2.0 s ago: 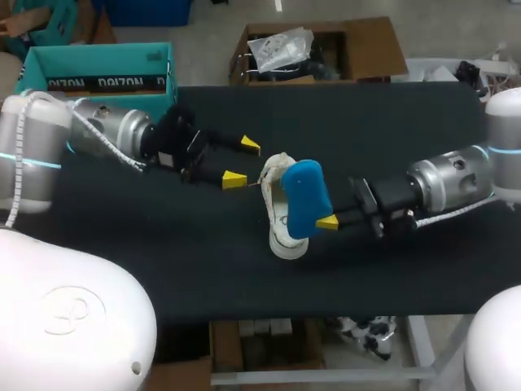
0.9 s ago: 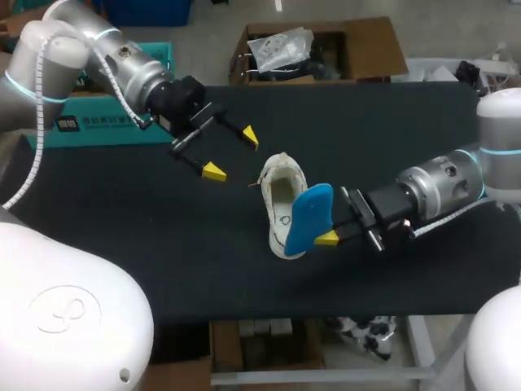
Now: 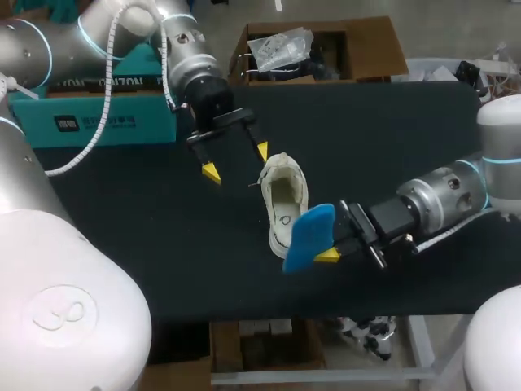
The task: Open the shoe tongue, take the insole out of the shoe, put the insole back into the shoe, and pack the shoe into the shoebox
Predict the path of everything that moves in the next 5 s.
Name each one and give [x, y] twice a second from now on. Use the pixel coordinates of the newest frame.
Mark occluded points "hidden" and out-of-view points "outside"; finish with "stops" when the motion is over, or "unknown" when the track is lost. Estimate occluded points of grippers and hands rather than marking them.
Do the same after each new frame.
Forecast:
blue and white insole: [310, 237] [309, 236] [309, 236] [309, 236] [304, 216] [300, 208] [292, 212] [287, 213] [287, 210] stops
robot's left gripper: [241, 164] [242, 163] [242, 163] [243, 163] [235, 174] [235, 189] [244, 207] [254, 210] [255, 212] [268, 207] [278, 207]
robot's right gripper: [321, 256] [320, 255] [320, 255] [319, 254] [317, 235] [312, 229] [306, 226] [301, 223] [306, 216] [302, 214] [300, 214]

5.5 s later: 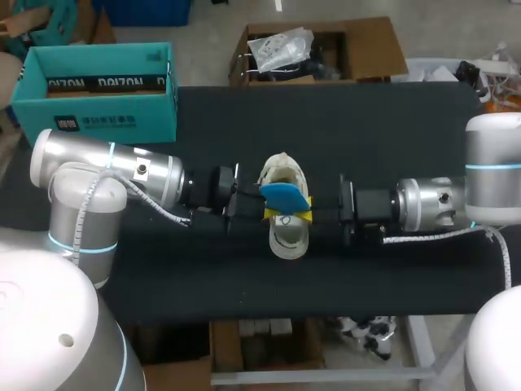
robot's right gripper: [300, 213] [297, 213] [298, 219] [296, 212] [299, 208] [298, 211] [297, 213] [289, 217] [291, 212] stops

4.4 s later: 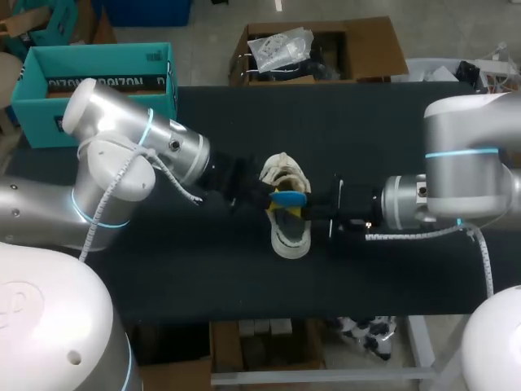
robot's left gripper: [278, 200] [277, 200] [276, 204] [275, 206] [277, 204] [275, 203] [274, 207] [276, 207] [275, 208] [277, 205] [269, 210]

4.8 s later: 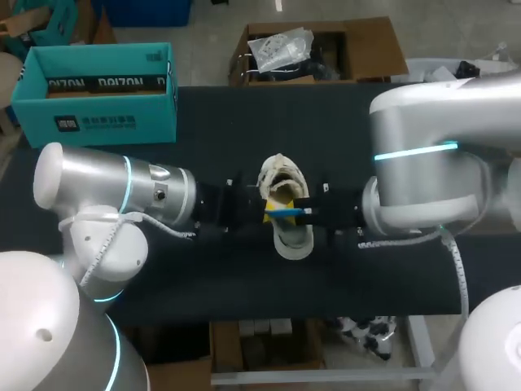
robot's left gripper: [270, 211] [273, 208] [277, 204] [279, 201] [279, 204] [280, 206] [280, 206] [281, 206] [281, 203] stops
robot's right gripper: [292, 215] [295, 214] [299, 214] [304, 216] [305, 215] [304, 214] [309, 218] [303, 214] [306, 210] stops

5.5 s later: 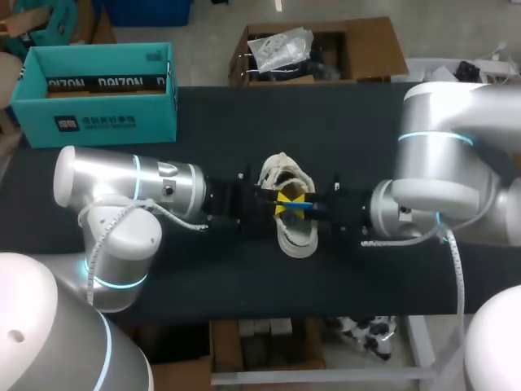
robot's left gripper: [283, 202] [282, 202] [280, 199] [275, 195] [265, 188] [249, 172] [239, 167] [235, 167] [229, 166] [229, 167] [232, 170]
robot's right gripper: [300, 208] [304, 206] [305, 208] [302, 205] [304, 219] [303, 226] [304, 222] [290, 225] [294, 230] [293, 225] [287, 232]

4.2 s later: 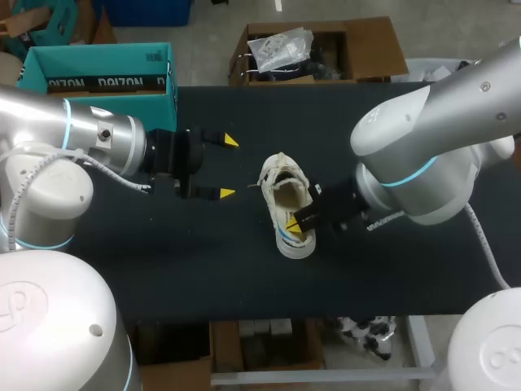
robot's left gripper: [229, 166] [230, 168] [231, 171] [232, 173] [229, 171] [227, 170] [222, 165] [218, 164] [223, 155] [230, 151] [249, 170]
robot's right gripper: [294, 228] [293, 228] [286, 236] [290, 237] [287, 229] [291, 225] [291, 233] [300, 228] [307, 208] [322, 200] [353, 201]

